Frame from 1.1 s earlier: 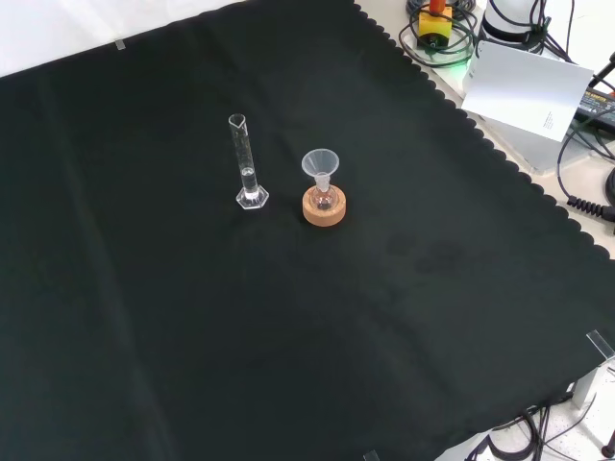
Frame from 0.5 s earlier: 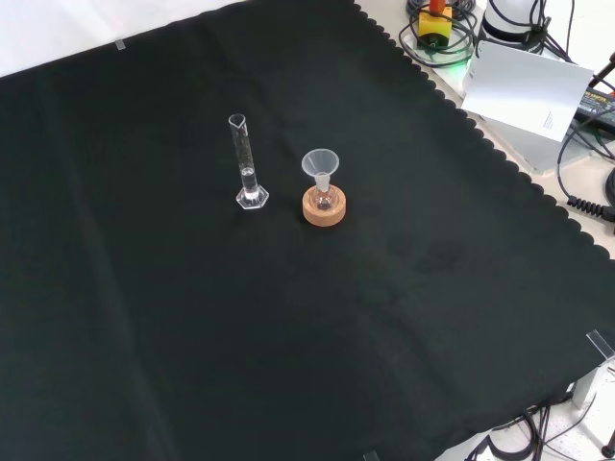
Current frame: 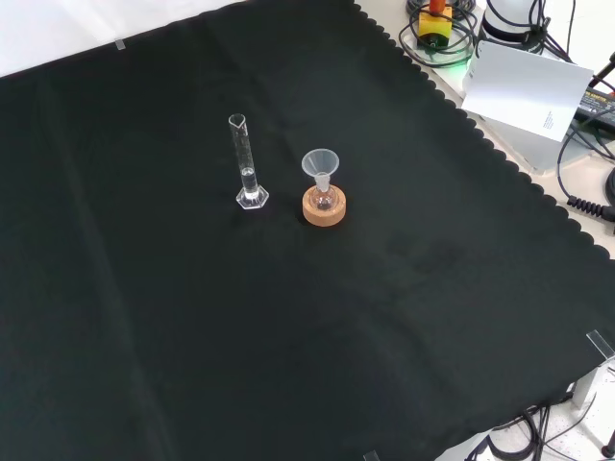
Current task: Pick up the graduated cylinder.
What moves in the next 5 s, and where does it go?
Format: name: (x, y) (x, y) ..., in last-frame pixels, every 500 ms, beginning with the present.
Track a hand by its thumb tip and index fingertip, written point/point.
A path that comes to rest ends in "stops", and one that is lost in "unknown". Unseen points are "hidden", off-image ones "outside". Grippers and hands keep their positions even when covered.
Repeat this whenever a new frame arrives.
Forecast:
five-fingered robot hand: outside outside outside outside (263, 87)/(208, 81) (274, 110)/(210, 102) (281, 127)/(212, 119) (279, 134)/(210, 129) (276, 139)/(209, 135) (275, 147)/(211, 145) (271, 154)/(216, 155)

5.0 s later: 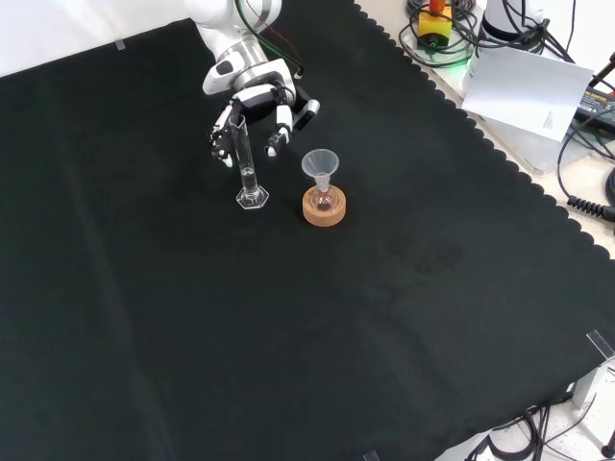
clear graduated cylinder: (246, 163) (246, 163) (246, 163) (247, 163) (246, 163) (245, 163) (243, 163) (242, 159) (241, 152) (239, 143) (241, 128)
five-fingered robot hand: (271, 154)/(216, 155) (267, 154)/(213, 155) (266, 157)/(216, 159) (266, 160)/(219, 163) (262, 161)/(220, 165) (258, 161)/(219, 166) (254, 162)/(219, 166) (253, 160)/(220, 159) (253, 153)/(220, 148) (251, 146)/(219, 139) (254, 133)/(220, 125)

